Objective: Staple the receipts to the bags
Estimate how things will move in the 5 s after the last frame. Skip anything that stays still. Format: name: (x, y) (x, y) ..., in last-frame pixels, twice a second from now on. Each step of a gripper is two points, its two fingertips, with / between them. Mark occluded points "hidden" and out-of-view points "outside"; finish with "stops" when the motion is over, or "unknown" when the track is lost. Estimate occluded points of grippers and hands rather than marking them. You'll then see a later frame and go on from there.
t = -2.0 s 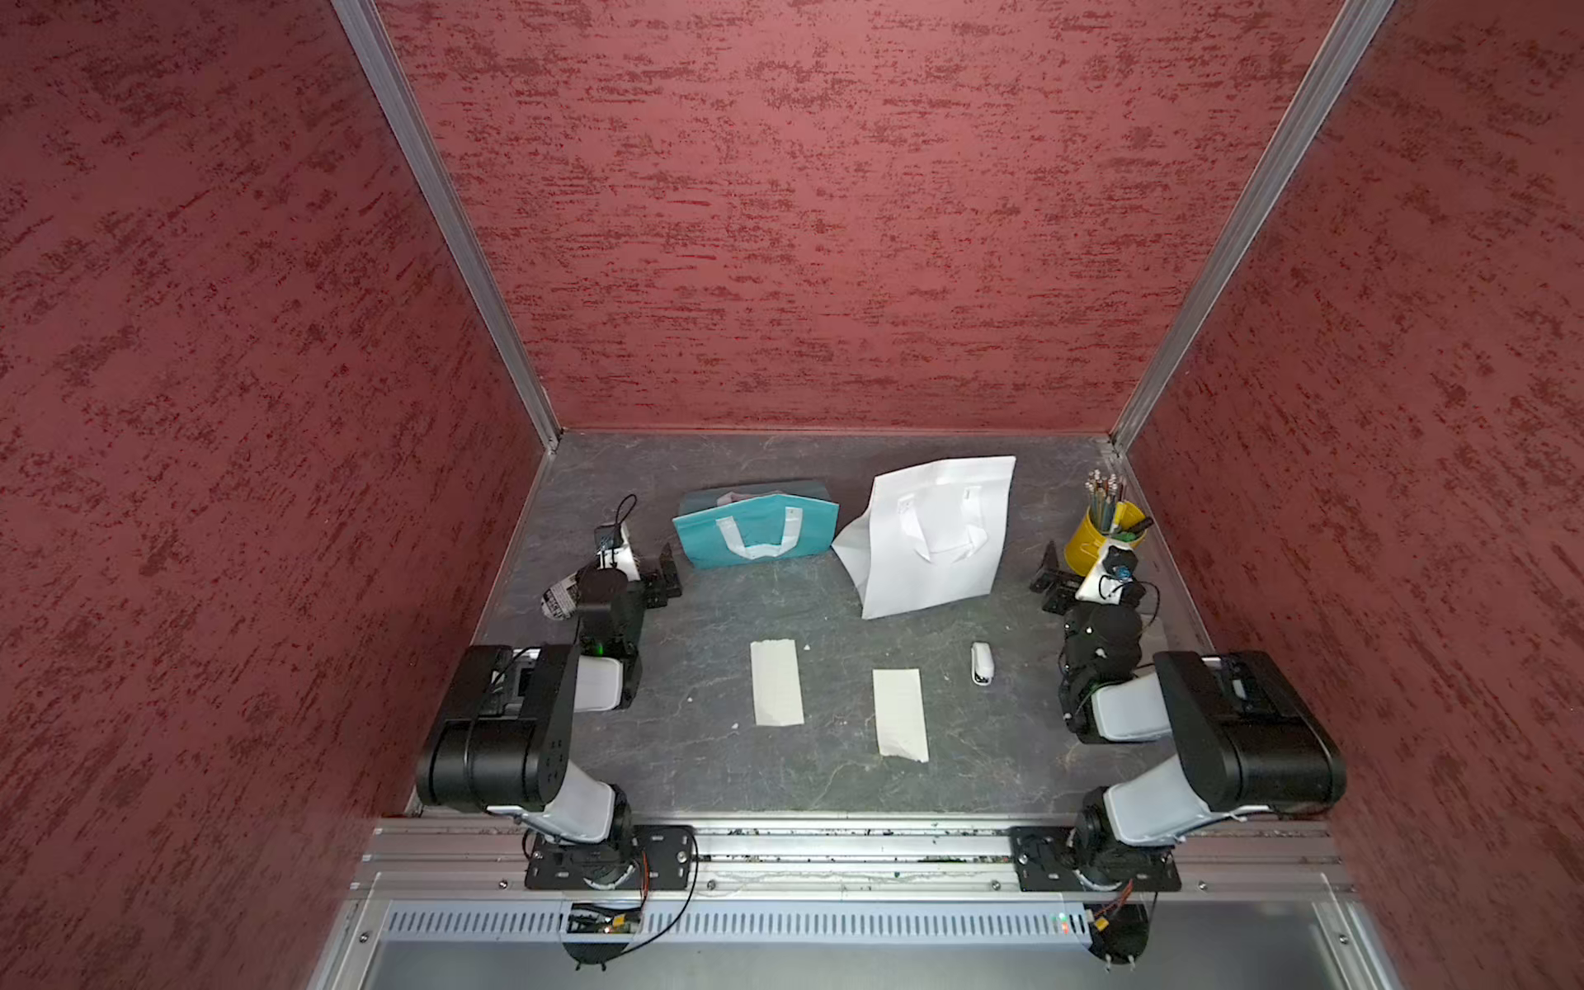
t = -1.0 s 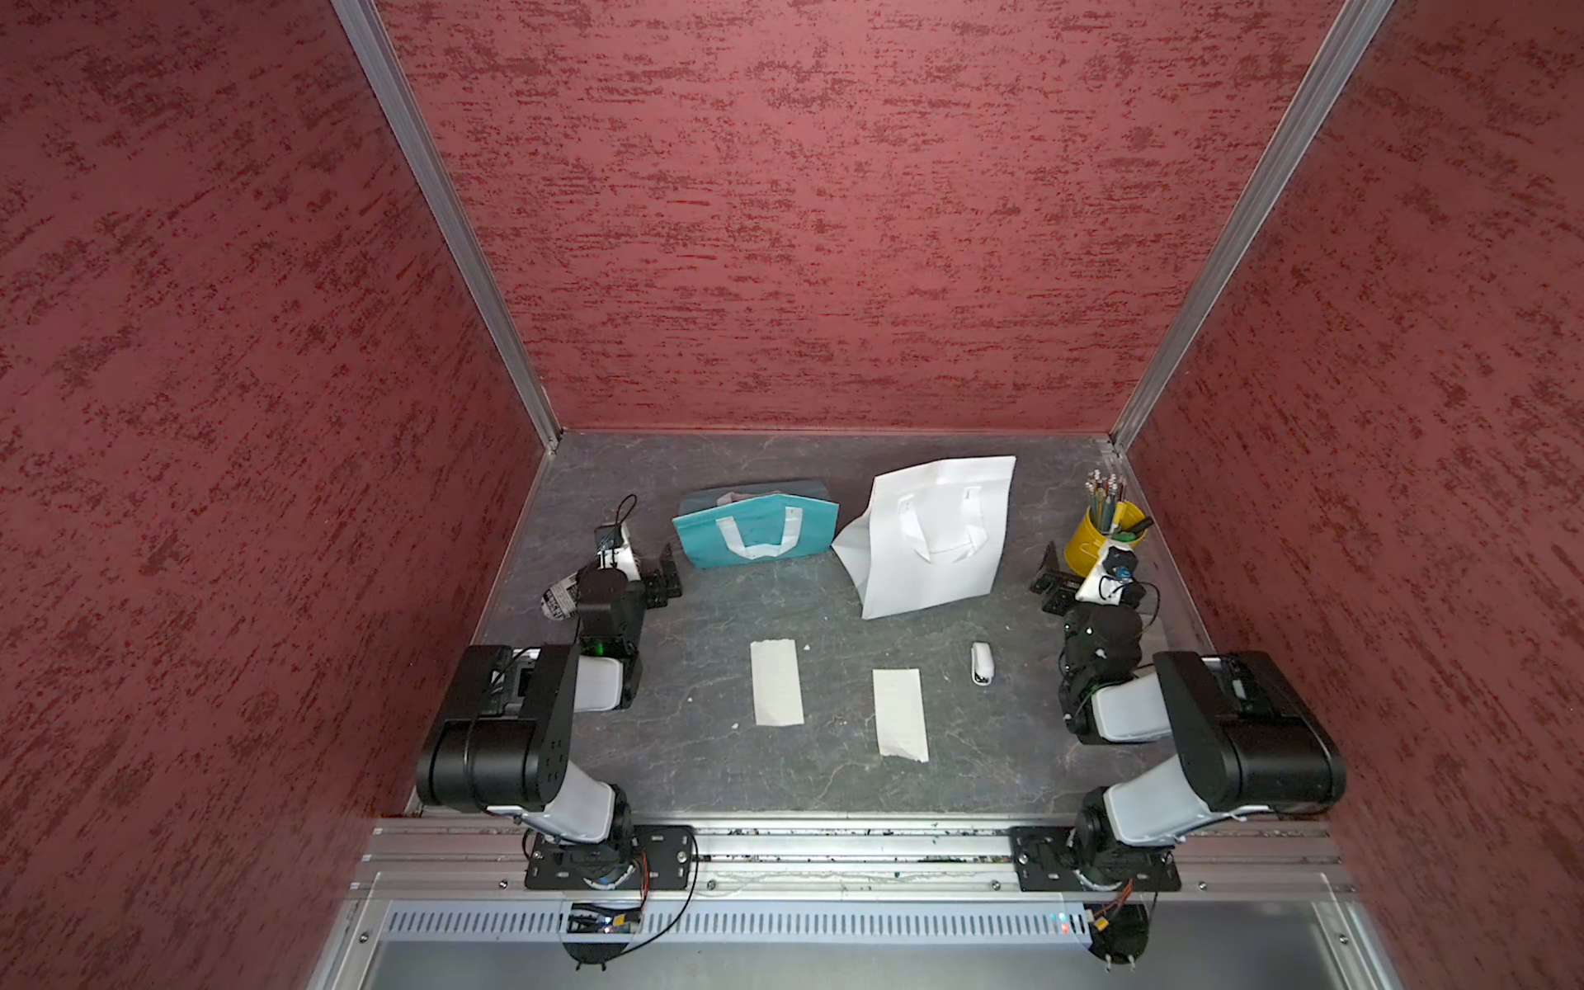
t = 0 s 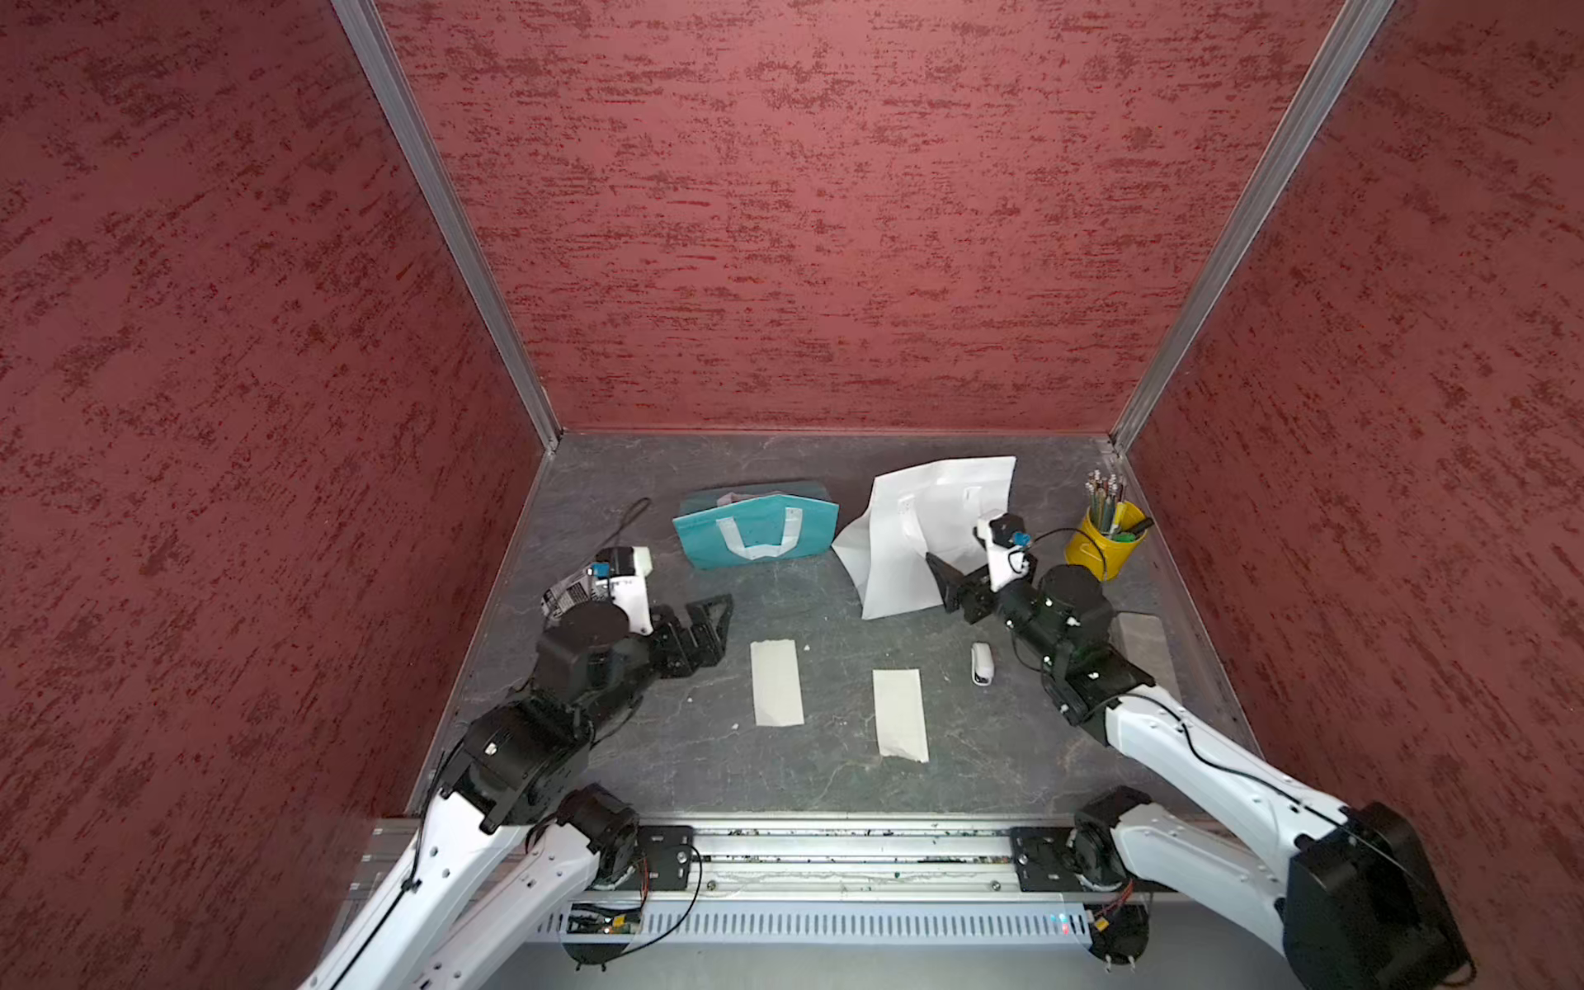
cream paper receipt: (777, 683) (777, 683) (777, 683) (780, 673) (782, 634) (800, 622) (817, 611) (827, 596) (851, 580) stops
robot's left gripper: (671, 608)/(731, 600) (723, 753)/(779, 729) (746, 742)/(773, 712) (774, 714)/(780, 709) (798, 662)/(799, 662) (824, 642)/(825, 641) (833, 648)/(833, 648) (825, 632)/(826, 632) (839, 623)/(840, 623) (826, 631)/(827, 631) (818, 631)/(820, 631)
robot's right gripper: (926, 556)/(971, 533) (877, 617)/(882, 611) (865, 626)/(885, 603) (864, 627)/(886, 602) (841, 646)/(858, 622) (845, 633)/(852, 615) (844, 628)/(844, 615) (852, 615)/(848, 604) (859, 606)/(849, 595) (858, 588)/(850, 582) (853, 580)/(853, 580)

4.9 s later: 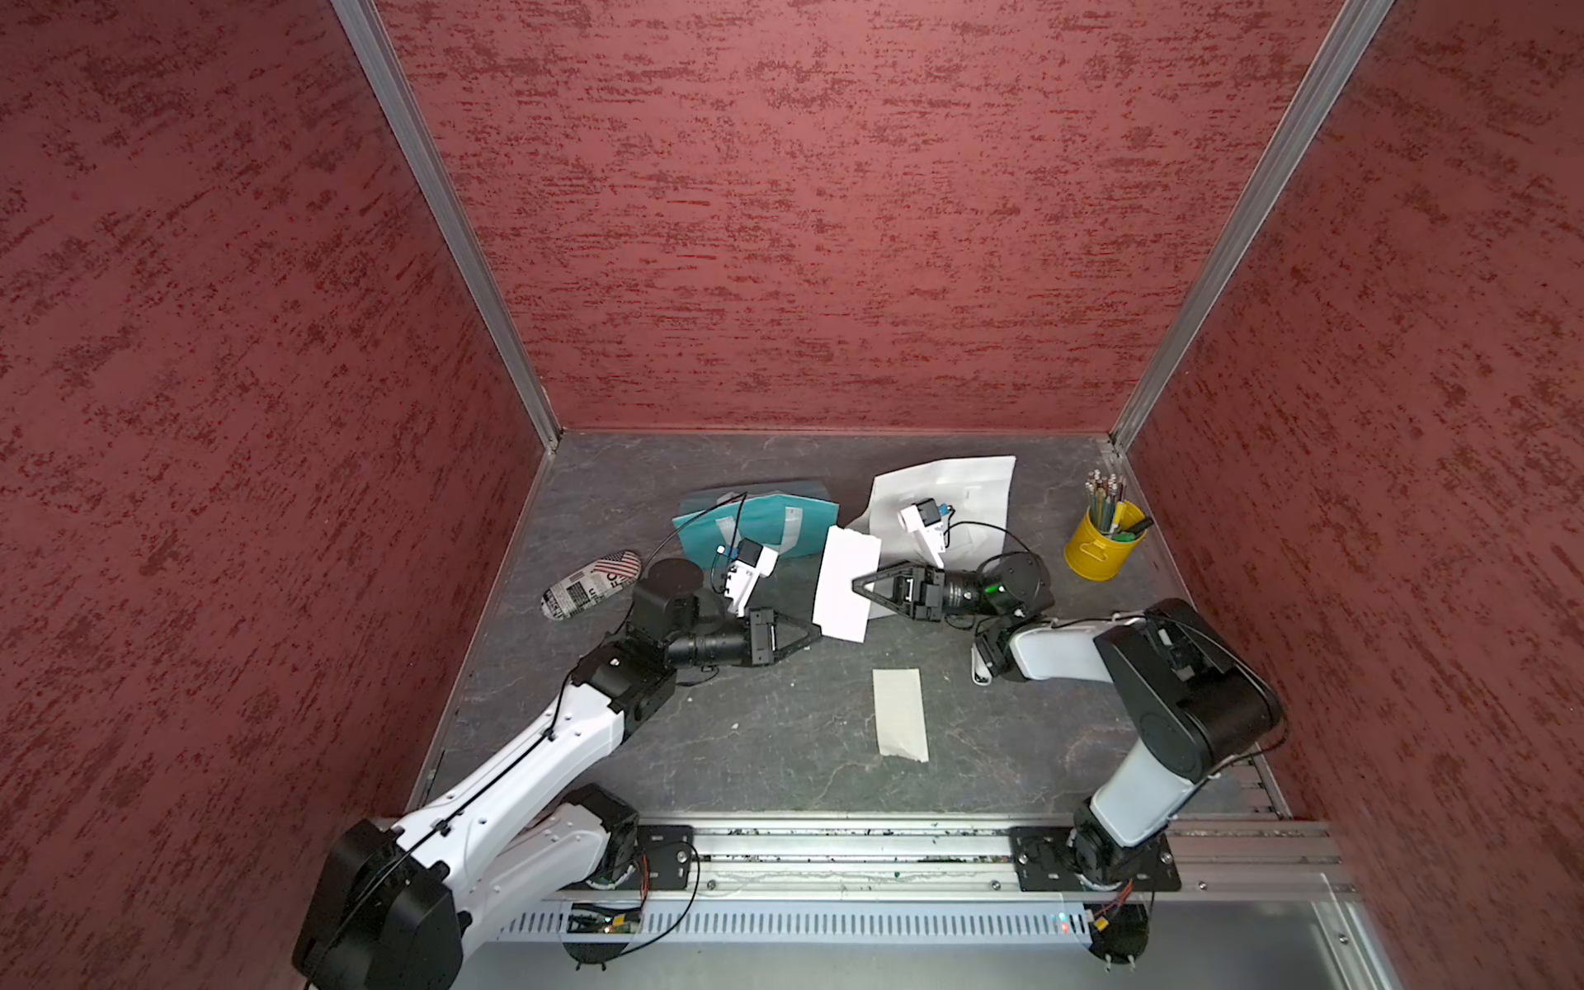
cream paper receipt: (846, 584) (843, 558) (825, 545) (805, 545) (802, 539) stops
robot's left gripper: (819, 632)/(820, 632) (760, 548)/(800, 559) (739, 465)/(780, 506) (766, 481)/(785, 514) (773, 482)/(787, 513) (780, 496)/(789, 517) stops
robot's right gripper: (855, 581)/(852, 579) (857, 548)/(857, 548) (827, 549)/(827, 549) (808, 549)/(808, 549) (806, 539)/(806, 538) stops

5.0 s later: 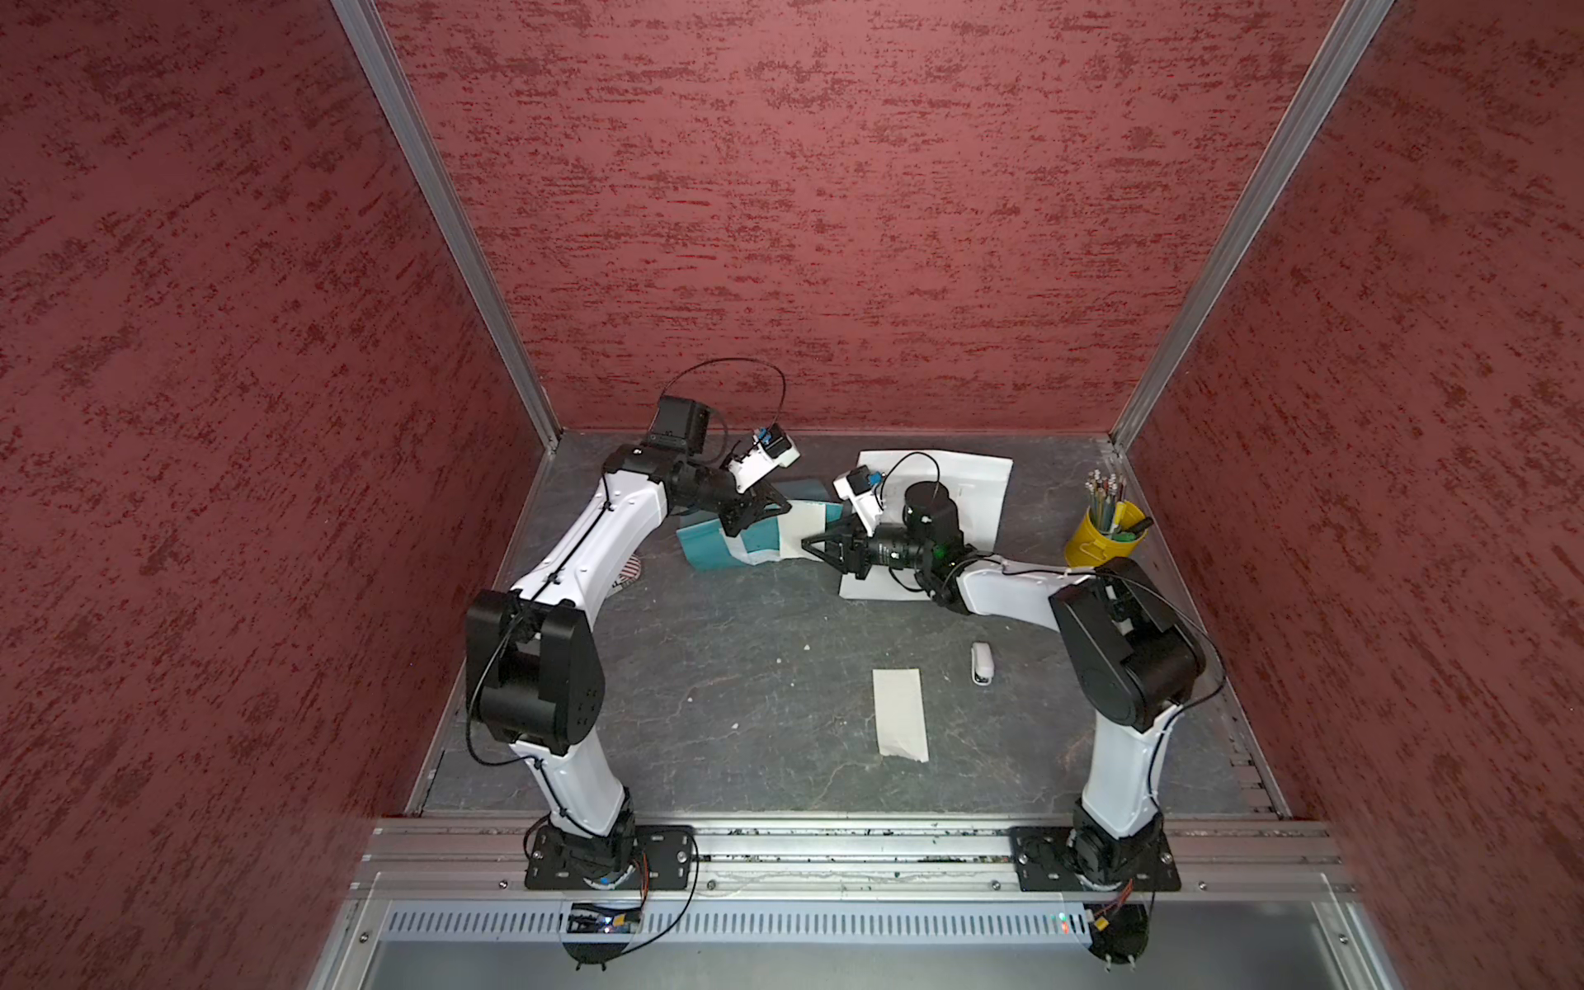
cream paper receipt: (802, 530) (802, 525) (797, 525) (792, 543) (789, 552) (789, 552) (797, 560) stops
small white stapler: (983, 663) (983, 663) (983, 663) (983, 663) (983, 663) (983, 663) (977, 626) (902, 557) (847, 516) (824, 513) (814, 515)
robot's left gripper: (787, 505)/(789, 509) (788, 504)/(788, 505) (783, 506)/(783, 507) (777, 522)/(778, 524) (775, 532)/(776, 533) (776, 534)/(777, 536) (784, 541)/(784, 543) stops
robot's right gripper: (805, 541)/(812, 532) (833, 571)/(851, 554) (902, 593)/(937, 589) (971, 632)/(1005, 635) (971, 646)/(997, 648) (972, 650)/(990, 651) (966, 606)/(979, 606) (888, 505)/(899, 503) (826, 490)/(837, 487) (807, 498)/(819, 496) (807, 501)/(820, 499)

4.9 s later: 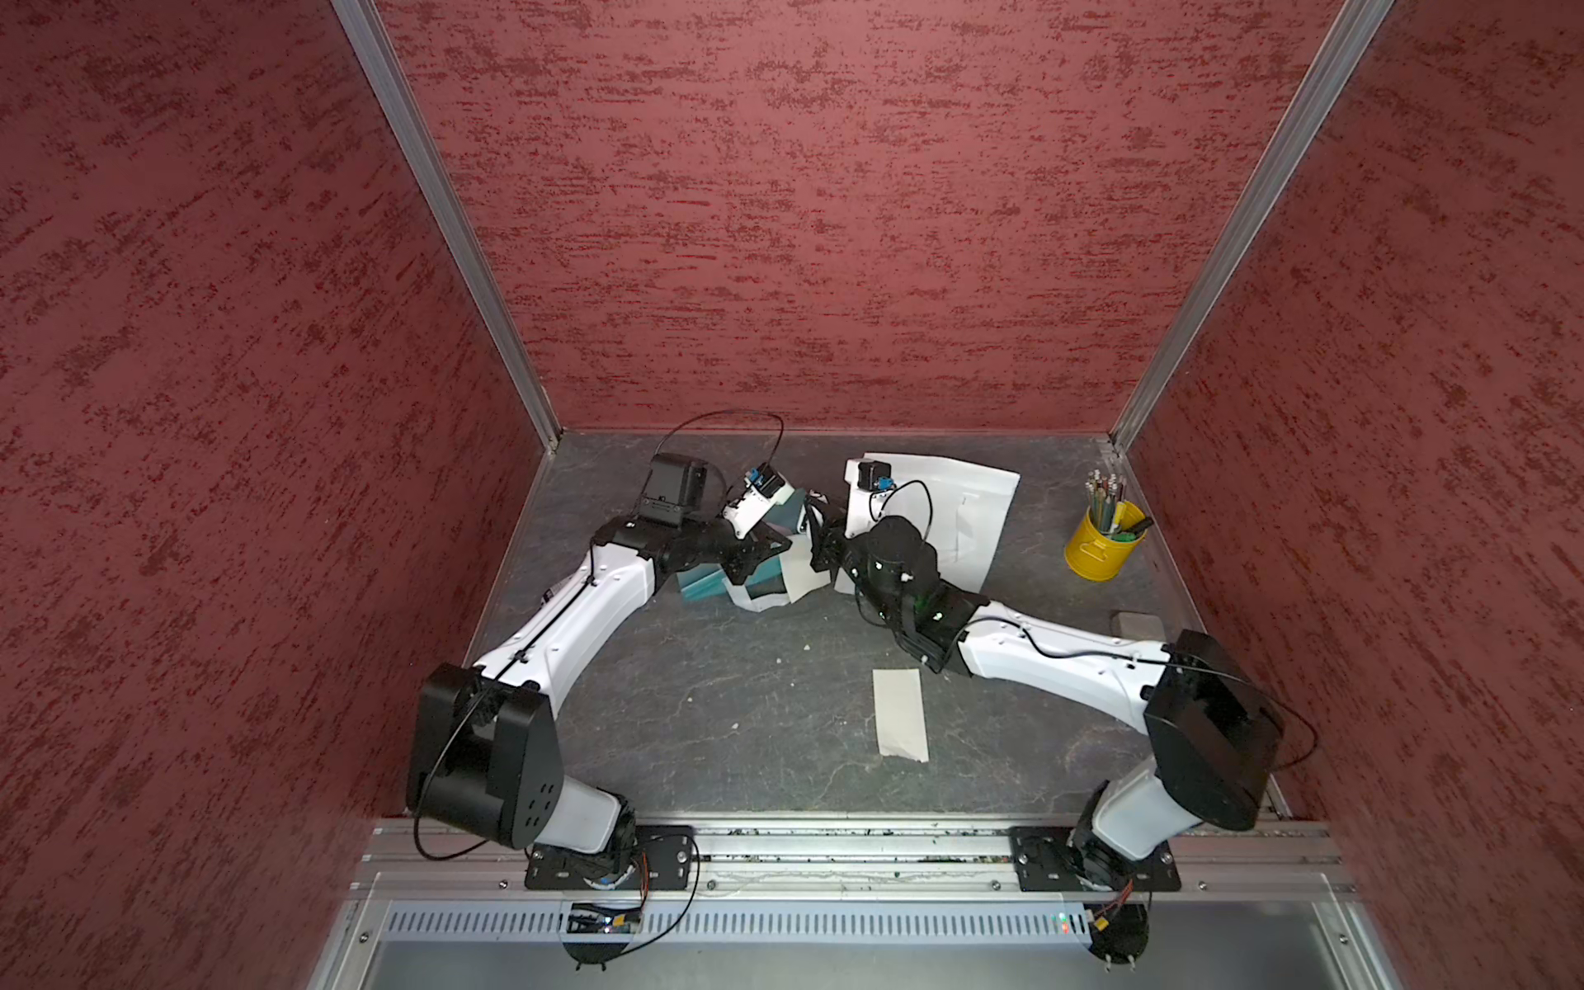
teal bag with white handles: (757, 552) (757, 552) (757, 552) (757, 552) (757, 552) (757, 549) (757, 549) (756, 549) (755, 567) (755, 581) (755, 584)
small white stapler: (814, 515) (811, 518) (808, 521) (808, 521) (809, 520) (807, 515) (802, 520) (802, 520) (802, 526) (802, 539) (802, 544)
robot's right gripper: (807, 500)/(819, 499) (806, 503)/(818, 501) (799, 510)/(812, 508) (801, 509)/(815, 507) (802, 507)/(815, 505) (796, 505)/(810, 503) (776, 518)/(810, 509) (828, 522)/(877, 497) (826, 557)/(838, 498) (817, 558)/(819, 498) (811, 569)/(813, 515)

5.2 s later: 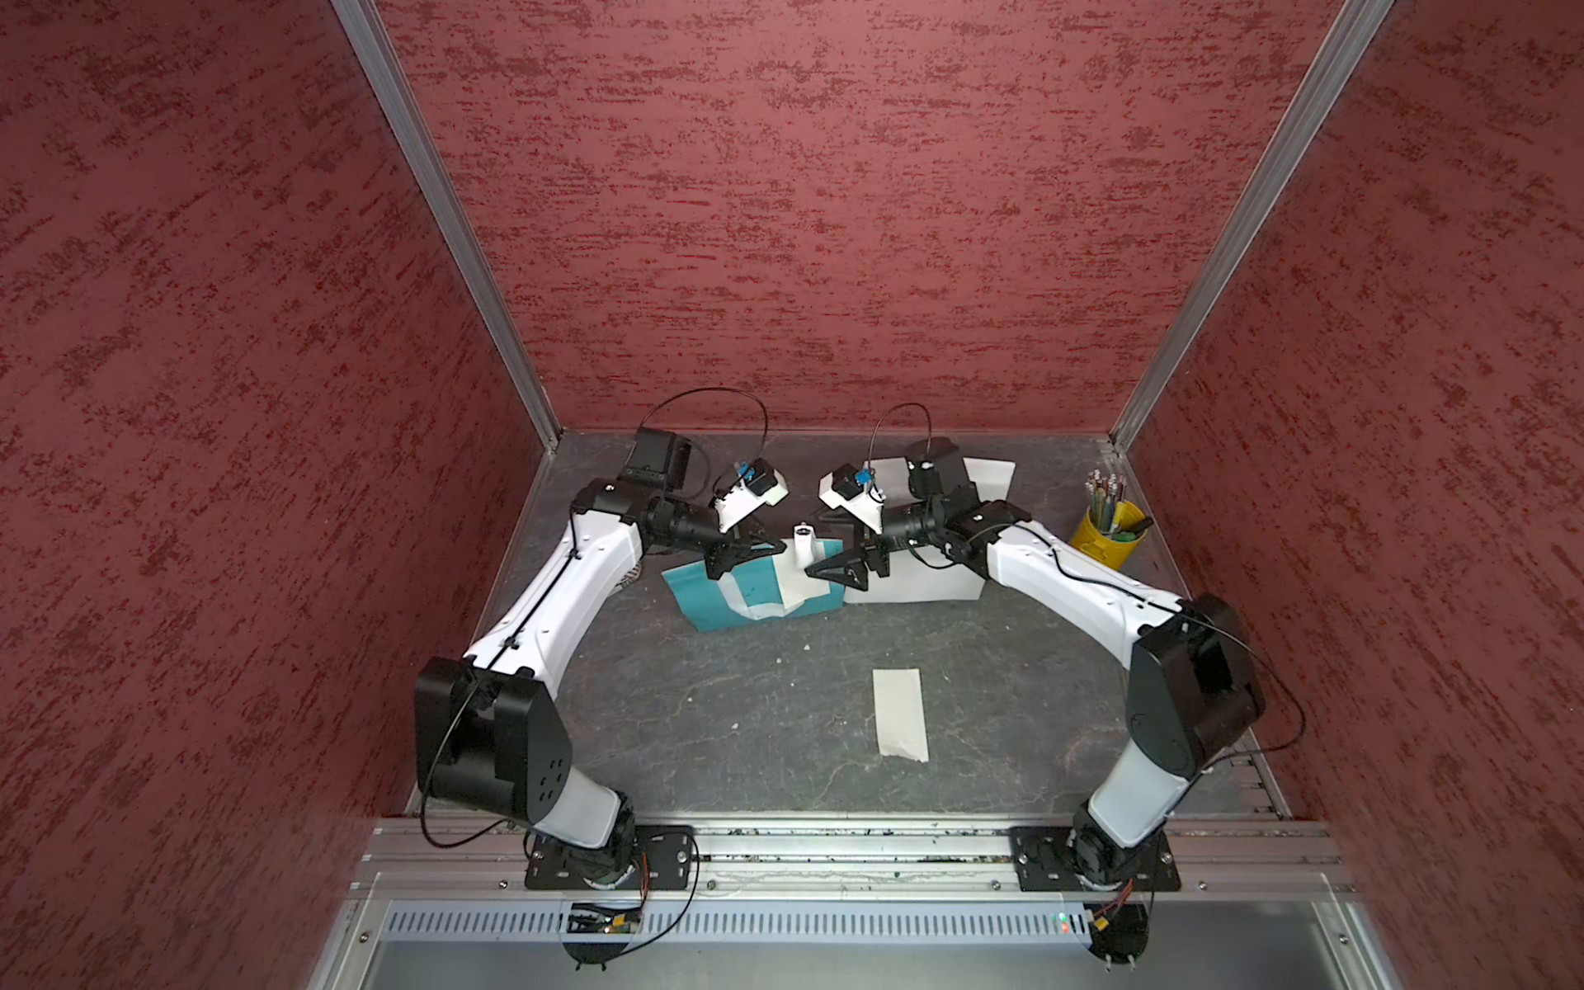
cream paper receipt: (799, 577) (799, 577) (799, 576) (797, 570) (797, 564) (797, 564) (796, 563) (795, 558) (795, 555) (788, 542) (782, 530)
small white stapler: (802, 544) (802, 543) (802, 537) (802, 536) (802, 530) (802, 530) (804, 527) (829, 508) (895, 466) (950, 559) (993, 668)
robot's left gripper: (782, 546)/(783, 548) (783, 547)/(783, 548) (783, 545)/(783, 547) (782, 539)/(783, 541) (783, 535)/(783, 537) (782, 536)/(783, 537) (782, 535)/(783, 537) (782, 535)/(783, 536) (778, 530)/(778, 532) (753, 498)/(754, 499) (751, 493)/(757, 503)
robot's right gripper: (806, 572)/(811, 521) (797, 567)/(801, 523) (798, 554)/(799, 544) (808, 568)/(823, 527) (800, 524)/(835, 498) (783, 518)/(818, 501) (782, 521)/(812, 507) (794, 513)/(808, 506) (868, 450)/(884, 446) (969, 558)/(983, 558) (979, 655)/(992, 658)

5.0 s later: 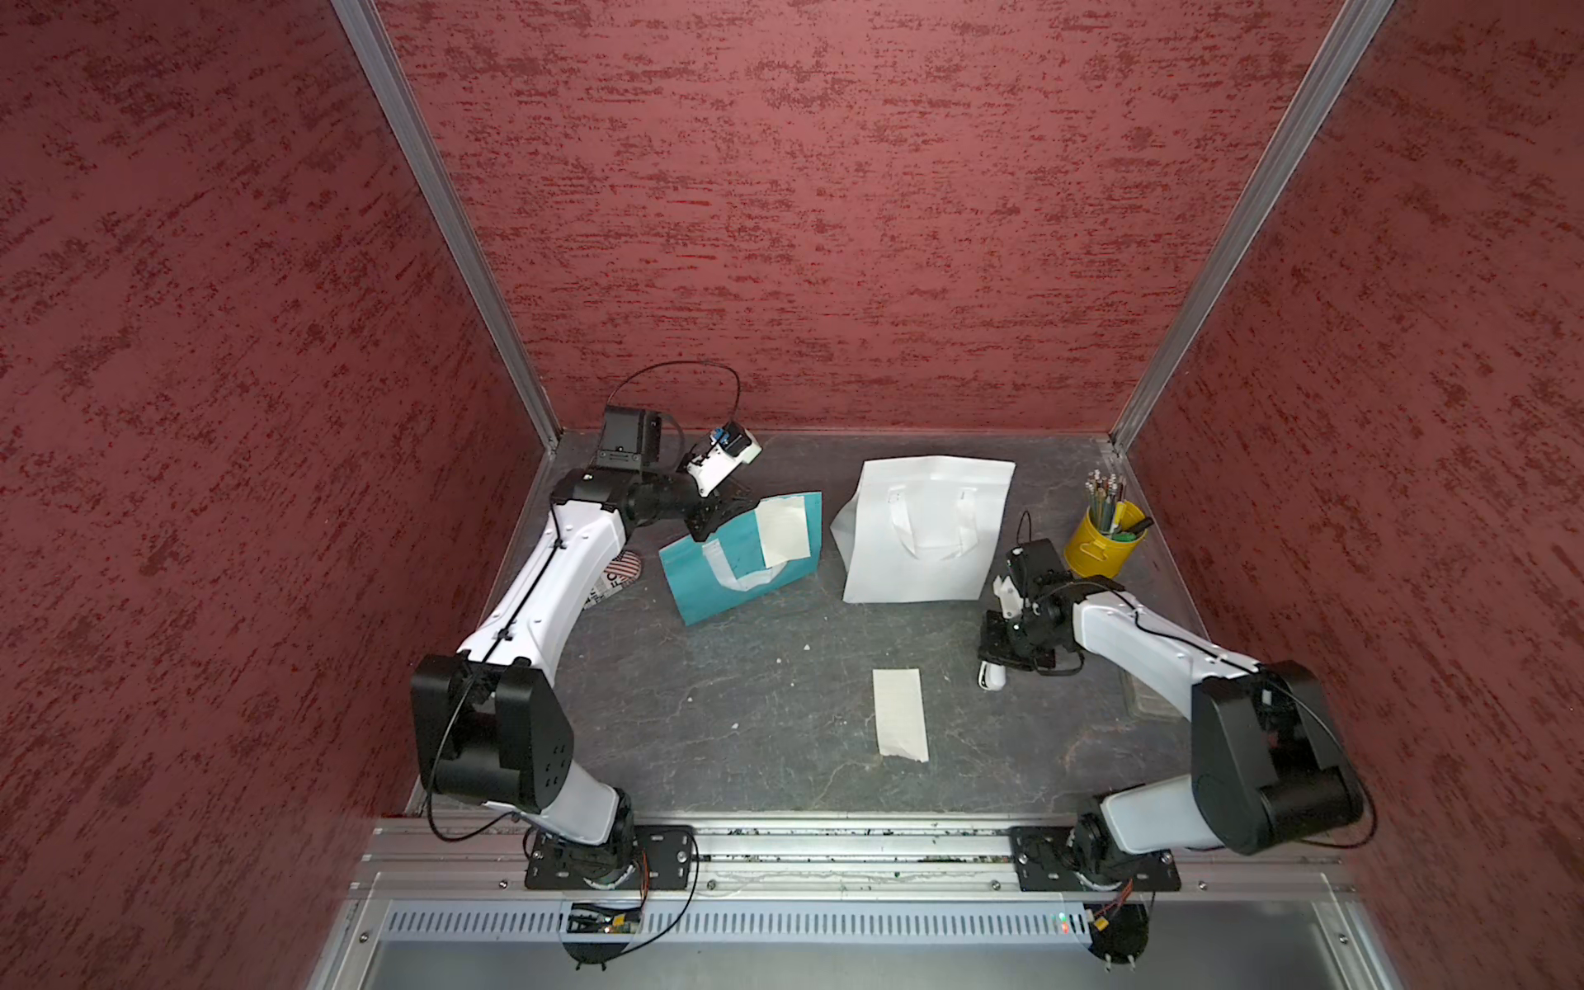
robot's left gripper: (751, 493)/(757, 503) (722, 426)/(763, 478) (825, 478)/(857, 543) (873, 648)/(911, 685) (868, 719)/(904, 737) (880, 744)/(907, 751) (866, 752)/(895, 761) (857, 739)/(888, 749) (860, 746)/(889, 753) (877, 744)/(897, 748) (885, 724)/(900, 726)
robot's right gripper: (979, 655)/(992, 658) (972, 652)/(996, 657) (971, 601)/(1012, 608) (932, 637)/(945, 637) (912, 685)/(912, 685) (904, 695)/(904, 695) stops

